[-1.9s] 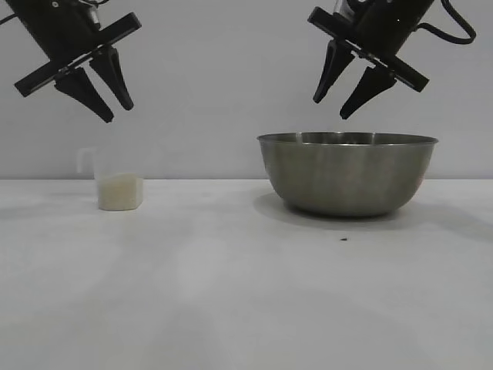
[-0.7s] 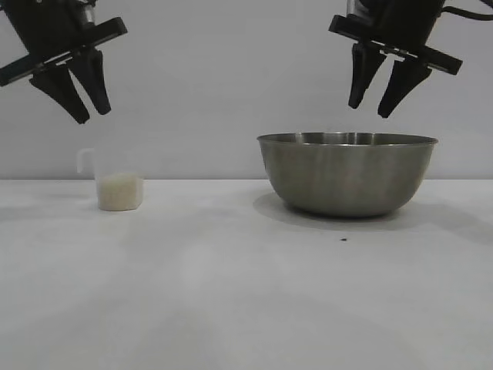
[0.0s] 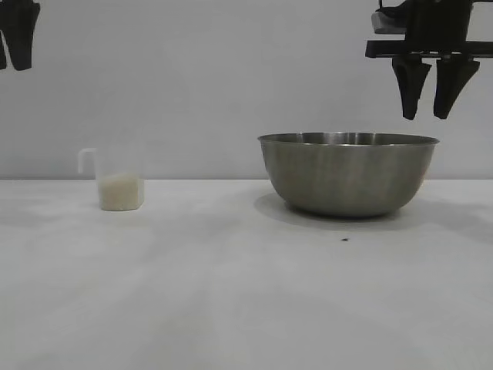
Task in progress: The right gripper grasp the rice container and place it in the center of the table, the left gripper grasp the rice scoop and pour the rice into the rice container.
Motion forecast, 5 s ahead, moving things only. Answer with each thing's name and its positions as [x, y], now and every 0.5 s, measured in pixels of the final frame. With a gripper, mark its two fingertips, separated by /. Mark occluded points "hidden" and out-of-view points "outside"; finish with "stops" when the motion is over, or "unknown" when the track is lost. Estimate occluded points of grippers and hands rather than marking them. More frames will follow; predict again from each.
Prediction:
steel bowl: [347, 173] [347, 173] [347, 173] [340, 173] [332, 173] [325, 172] [309, 171] [304, 149] [272, 133] [258, 148] [253, 171]
robot's left gripper: [10, 77]/[29, 76] outside outside outside outside outside outside outside outside outside outside
robot's right gripper: [413, 125]/[433, 125] [409, 154]/[428, 155] [399, 178]/[417, 180] [403, 179]/[408, 179] [399, 179]/[399, 179] [397, 162]/[397, 162] [380, 153]/[380, 153] [376, 121]/[376, 121] [348, 105]/[348, 105] [332, 115]/[332, 115] [331, 147]/[331, 147]

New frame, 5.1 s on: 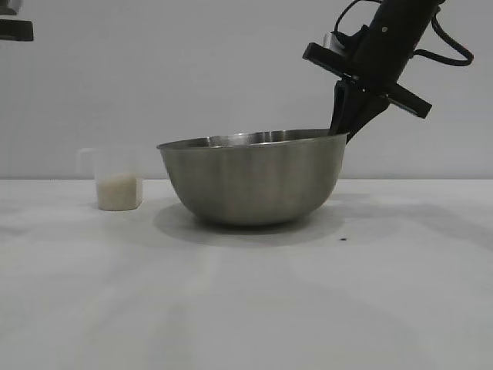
robot's right gripper: [330, 151]/[330, 151] [325, 152]/[328, 153] [319, 143]/[339, 153] [405, 101]/[428, 100] [449, 97]/[473, 96] [448, 96]/[472, 97] [435, 58]/[459, 59] outside outside outside outside

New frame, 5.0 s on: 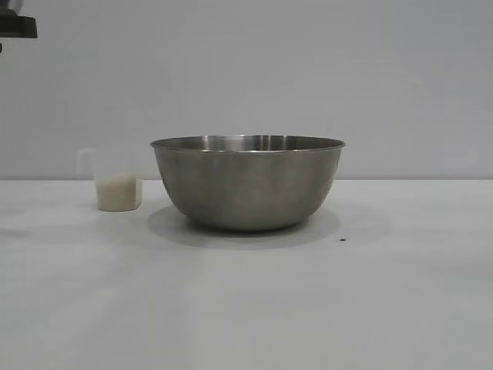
robot's left gripper: outside outside outside outside outside outside outside/[15, 152] [10, 160]/[30, 158] outside/[15, 160] [3, 147]/[22, 143] [0, 129]/[19, 126]

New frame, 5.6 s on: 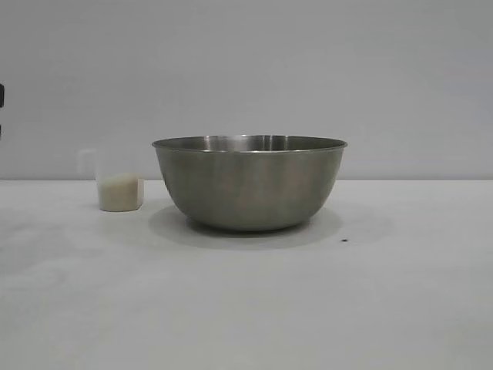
robot's left gripper: outside [6, 150]/[24, 148] [9, 219]/[27, 219] [34, 197]/[50, 197] [46, 182]/[67, 182] [58, 184]/[78, 185] [64, 187]/[83, 187] [71, 184]/[89, 184] [79, 179]/[97, 179] [78, 175]/[97, 175] [78, 175]/[97, 175]

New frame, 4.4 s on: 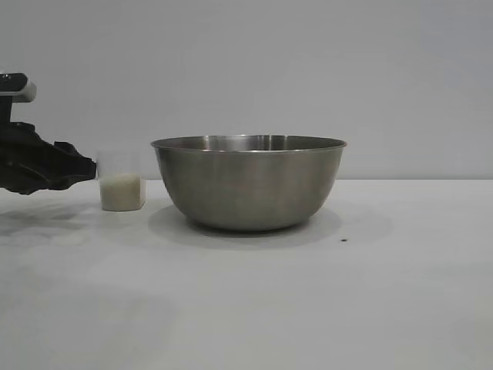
clear plastic rice scoop: [120, 180] [120, 180] [120, 180] [119, 180] [119, 180] [119, 180] [116, 180] [114, 180] [113, 181] [113, 174] [111, 150]
robot's left gripper: [78, 175]/[97, 175] [78, 175]/[97, 175] [79, 175]/[98, 175] [74, 174]/[93, 174] [78, 176]/[97, 176] [82, 167]/[101, 167] [85, 166]/[100, 166] [94, 167]/[103, 167] [102, 168]/[102, 168] [102, 168]/[102, 168] [99, 137]/[99, 137]

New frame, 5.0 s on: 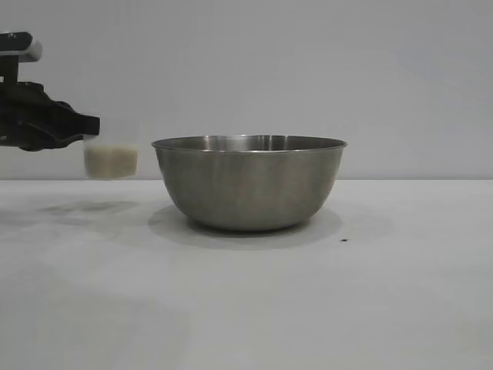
clear plastic rice scoop: [111, 148] [113, 83] [117, 51] [171, 33] [207, 56] [225, 86] [230, 83] [240, 80] [243, 80] [241, 77] [239, 75]
robot's left gripper: [99, 133]/[99, 133] [101, 69]/[101, 69] [106, 36]/[106, 36] [164, 10]/[164, 10] [205, 32]/[205, 32] [225, 55]/[225, 55] [239, 43]/[239, 43] [251, 38]/[251, 38] [259, 40]/[259, 40] stops

